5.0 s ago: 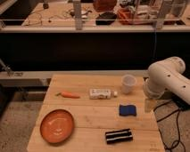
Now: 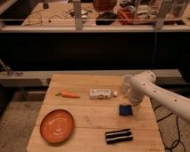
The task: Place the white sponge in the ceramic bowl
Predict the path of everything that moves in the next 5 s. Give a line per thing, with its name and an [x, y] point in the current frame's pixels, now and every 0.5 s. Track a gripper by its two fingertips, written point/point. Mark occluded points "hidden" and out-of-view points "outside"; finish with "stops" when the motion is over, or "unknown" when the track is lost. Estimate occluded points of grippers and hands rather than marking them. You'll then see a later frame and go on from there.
robot's right gripper: [134, 113]/[122, 97] [134, 113]/[121, 97] [134, 112]/[120, 97] [134, 112]/[120, 97] [135, 111]/[119, 98] [135, 111]/[118, 99] [135, 111]/[118, 100] [135, 110]/[117, 101] [135, 110]/[117, 102] [135, 110]/[116, 102] [134, 109]/[115, 103]

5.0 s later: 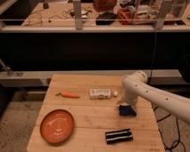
robot's right gripper: [134, 109]/[115, 103] [134, 109]/[114, 103] [134, 108]/[115, 104] [134, 107]/[115, 104] [134, 107]/[115, 104] [134, 107]/[115, 104] [134, 106]/[115, 105] [134, 106]/[115, 105] [134, 106]/[115, 106] [134, 105]/[116, 106] [134, 105]/[116, 107]

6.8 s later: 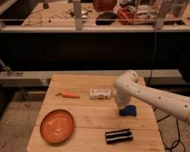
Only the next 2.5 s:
robot's right gripper: [120, 107]/[118, 107] [125, 104]/[117, 107] [142, 100]/[130, 108] [142, 101]/[133, 113] [136, 101]/[130, 116] [135, 100]/[131, 115]

